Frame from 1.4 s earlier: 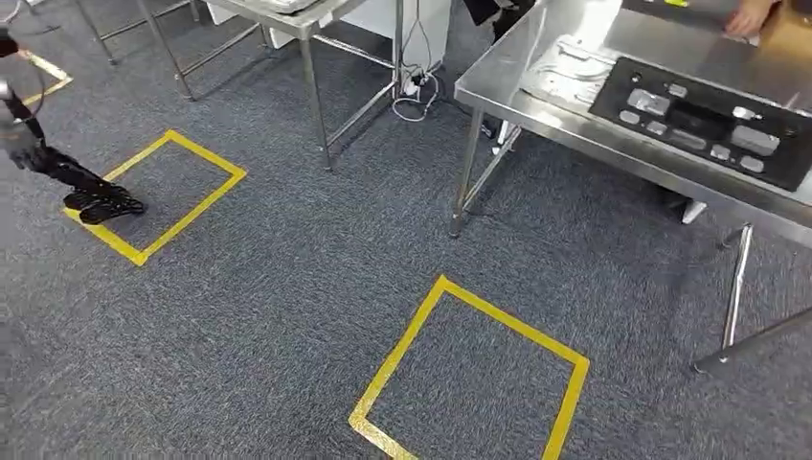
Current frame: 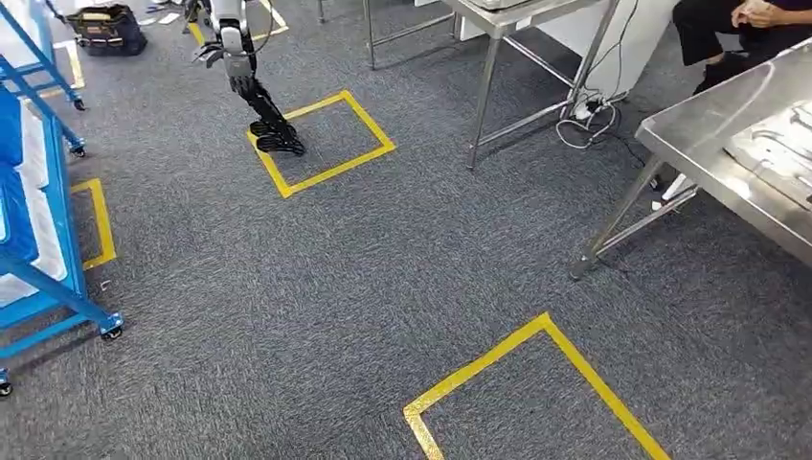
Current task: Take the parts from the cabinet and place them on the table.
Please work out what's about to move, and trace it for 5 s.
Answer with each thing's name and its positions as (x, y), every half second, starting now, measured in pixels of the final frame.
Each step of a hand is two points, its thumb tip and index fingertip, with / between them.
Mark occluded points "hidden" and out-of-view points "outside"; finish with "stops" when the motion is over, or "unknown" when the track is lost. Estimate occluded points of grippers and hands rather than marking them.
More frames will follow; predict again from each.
humanoid robot hand on the left: (208, 66)/(192, 60) (271, 53)/(257, 45) (333, 45)/(321, 37) (399, 47)/(389, 38) (467, 47)/(458, 37) (534, 58)/(530, 47) (599, 71)/(594, 57) (662, 94)/(656, 80) (712, 113)/(705, 99) outside outside
humanoid robot hand on the right: (235, 90)/(247, 95) (293, 79)/(304, 85) (351, 71)/(361, 78) (414, 73)/(422, 79) (477, 79)/(485, 85) (542, 84)/(547, 93) (603, 100)/(605, 111) (660, 126)/(660, 137) (705, 146)/(704, 158) outside outside

